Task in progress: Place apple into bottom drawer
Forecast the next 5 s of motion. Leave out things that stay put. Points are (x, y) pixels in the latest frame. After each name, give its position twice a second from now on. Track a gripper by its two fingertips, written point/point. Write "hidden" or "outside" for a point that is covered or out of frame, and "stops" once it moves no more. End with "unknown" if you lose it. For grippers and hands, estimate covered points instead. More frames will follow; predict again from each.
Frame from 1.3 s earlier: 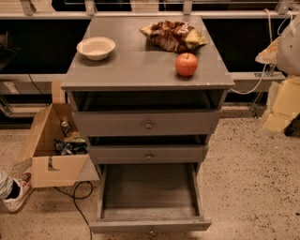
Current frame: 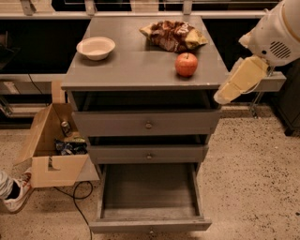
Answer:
red apple: (187, 65) (187, 65) (187, 65) (187, 65) (187, 65) (187, 65) (180, 64) (171, 64) (166, 65) (165, 68) (169, 90)
robot gripper: (219, 99)/(240, 41) (207, 95)/(230, 45) (195, 90)/(219, 49) (184, 85)/(209, 52) (179, 81)/(202, 55) (176, 76)/(193, 57) (170, 73)/(183, 55) (162, 70)/(172, 52) (158, 71)/(168, 53) (157, 73)/(167, 55) (162, 96)/(171, 78)

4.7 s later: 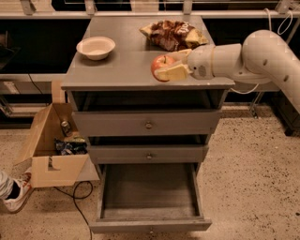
red apple: (164, 68) (171, 101) (179, 134) (177, 146) (175, 158) (168, 173) (161, 188) (162, 188) (163, 187) (163, 185) (160, 185)
robot gripper: (157, 74)/(166, 55) (164, 108)/(173, 89) (172, 141)/(180, 122) (170, 153)/(179, 135) (168, 164)/(177, 147) (162, 179)/(171, 163) (155, 193)/(164, 179) (156, 193)/(164, 179) (157, 191)/(165, 178) (158, 189)/(166, 177) (156, 189)/(163, 178)

